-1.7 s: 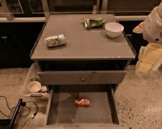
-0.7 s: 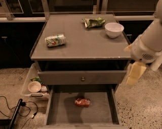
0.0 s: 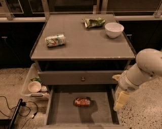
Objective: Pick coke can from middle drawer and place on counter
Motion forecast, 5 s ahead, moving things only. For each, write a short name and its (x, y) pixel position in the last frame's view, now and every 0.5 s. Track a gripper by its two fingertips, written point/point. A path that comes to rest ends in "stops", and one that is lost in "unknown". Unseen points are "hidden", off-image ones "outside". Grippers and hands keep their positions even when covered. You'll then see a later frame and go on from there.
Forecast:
robot gripper with yellow fingers: (113, 77)/(116, 110) (109, 82)/(111, 112) (106, 87)/(106, 115) (102, 89)/(101, 117) (98, 90)/(97, 117) (93, 91)/(92, 118) (89, 91)/(88, 117) (85, 91)/(85, 116) (84, 93)/(83, 114) (82, 96)/(82, 111) (81, 99)/(81, 108)

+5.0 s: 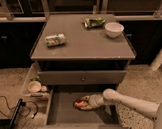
red coke can: (82, 104) (83, 104) (84, 105) (89, 100) (94, 93) (98, 89) (102, 86) (108, 70) (114, 54) (113, 50) (108, 41)
robot gripper with yellow fingers: (81, 99)/(81, 108) (82, 99)/(82, 109) (83, 100)/(82, 109) (88, 94)/(88, 104) (93, 88)/(92, 98) (97, 83)/(97, 94) (100, 79)/(101, 92) (106, 62)/(106, 77) (112, 45)/(112, 61) (110, 41)/(112, 57) (106, 33)/(107, 47)

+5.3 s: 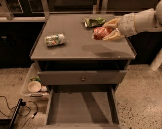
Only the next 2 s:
red coke can: (104, 34) (99, 38) (97, 42) stops
robot gripper with yellow fingers: (102, 26)/(102, 39) (98, 31)/(97, 42) (95, 36)/(94, 46) stops

